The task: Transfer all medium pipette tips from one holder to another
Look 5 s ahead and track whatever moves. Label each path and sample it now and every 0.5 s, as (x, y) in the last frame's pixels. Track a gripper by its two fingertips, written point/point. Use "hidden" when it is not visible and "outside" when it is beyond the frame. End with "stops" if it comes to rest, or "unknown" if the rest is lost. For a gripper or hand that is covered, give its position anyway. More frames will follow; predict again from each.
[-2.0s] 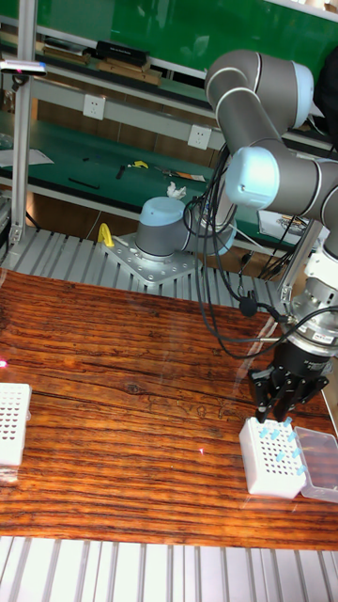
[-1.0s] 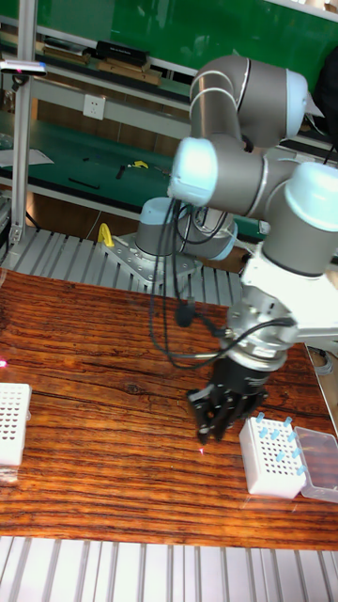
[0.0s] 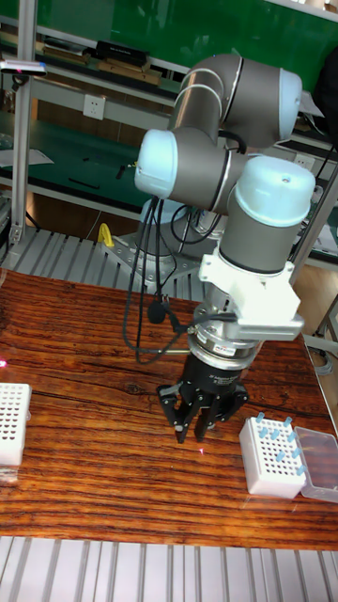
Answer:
black two-finger gripper: (180, 442)/(199, 441) (140, 452)/(161, 453) (95, 451)/(119, 452) (42, 433)/(71, 433) (0, 415)/(29, 414) (0, 402)/(14, 402) (0, 389)/(0, 390) (0, 390)/(0, 391) (0, 392)/(0, 393) (0, 393)/(0, 395) (0, 395)/(0, 397)

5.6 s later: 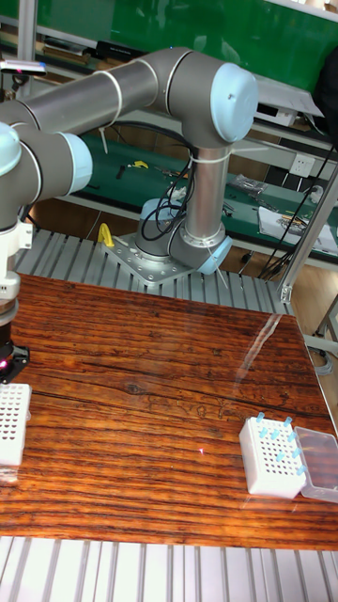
blue pipette tip: hidden hidden hidden hidden (16, 378) (89, 397) (121, 420) (153, 442) (188, 458) (232, 449) (250, 438)
black two-finger gripper: (0, 398)/(0, 399) (0, 394)/(0, 396) (0, 390)/(0, 391) (0, 383)/(2, 384) (14, 377)/(20, 378) (85, 392)/(95, 393) (119, 414)/(128, 415) (153, 436)/(161, 437) (188, 452)/(196, 453) (232, 443)/(241, 444) (251, 432)/(260, 433)

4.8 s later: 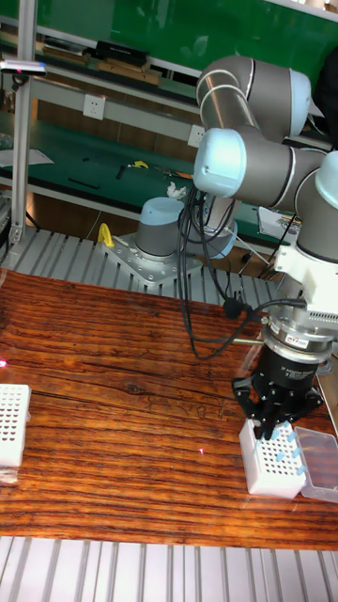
blue pipette tip: (258, 443) (237, 431) (254, 435) (271, 438) (277, 440) (274, 440) (272, 443) (270, 447) (268, 450) stops
black two-finger gripper: (258, 438)/(267, 439) (241, 424)/(249, 424) (258, 429)/(266, 429) (275, 434)/(283, 434) (280, 436)/(289, 436) (278, 435)/(286, 436) (275, 436)/(287, 436) (272, 437)/(289, 436) (270, 437)/(291, 436) (259, 436)/(279, 433) (248, 434)/(267, 430)

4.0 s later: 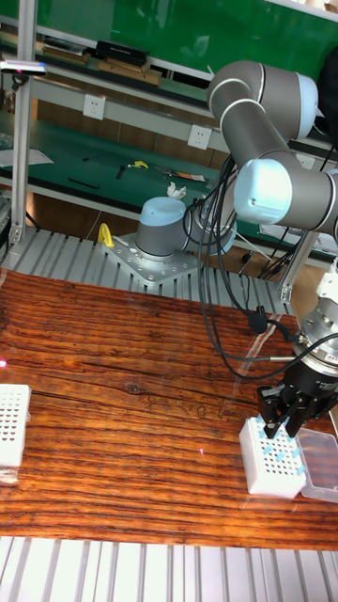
black two-finger gripper: (270, 437)/(291, 436) (259, 436)/(279, 433) (248, 434)/(267, 430) (237, 432)/(255, 427) (237, 424)/(253, 423) (208, 426)/(217, 426) (167, 421)/(175, 422) (109, 405)/(124, 405) (55, 391)/(77, 391) (17, 386)/(43, 386) (1, 382)/(15, 383)

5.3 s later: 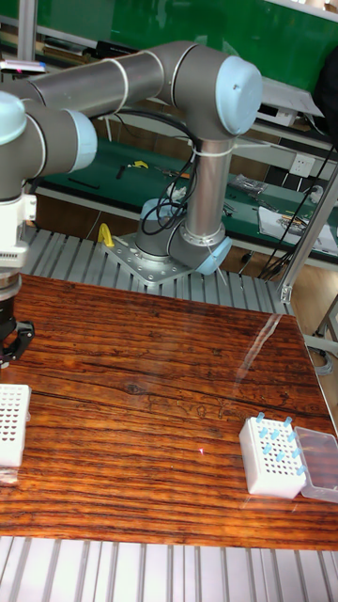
white pipette tip holder: (10, 424) (10, 424) (10, 424) (10, 424) (10, 424) (10, 425) (11, 426) (12, 428) stops
black two-finger gripper: (0, 381)/(0, 382) (0, 383)/(0, 384) (0, 385)/(0, 386) (0, 385)/(0, 387) (0, 385)/(0, 387) (0, 385)/(0, 386) (0, 380)/(0, 381) (0, 374)/(0, 376) (21, 371)/(23, 372) (56, 368)/(61, 369) (90, 366)/(99, 367)

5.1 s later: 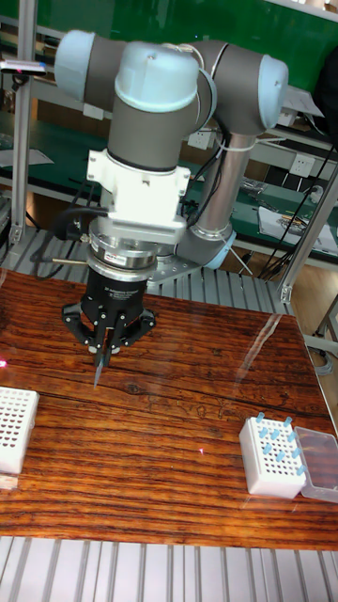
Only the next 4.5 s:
blue pipette tip: (99, 372) (153, 396) (208, 420) (262, 443) (278, 449) (279, 448) (276, 446) (277, 450) (280, 455) (281, 458)
black two-finger gripper: (97, 366)/(106, 366) (152, 390)/(161, 390) (208, 413)/(217, 414) (263, 437)/(272, 438) (278, 443)/(286, 444) (280, 442)/(288, 443) (279, 440)/(287, 441) (280, 445)/(289, 445) (283, 451)/(291, 451) (284, 455)/(293, 454)

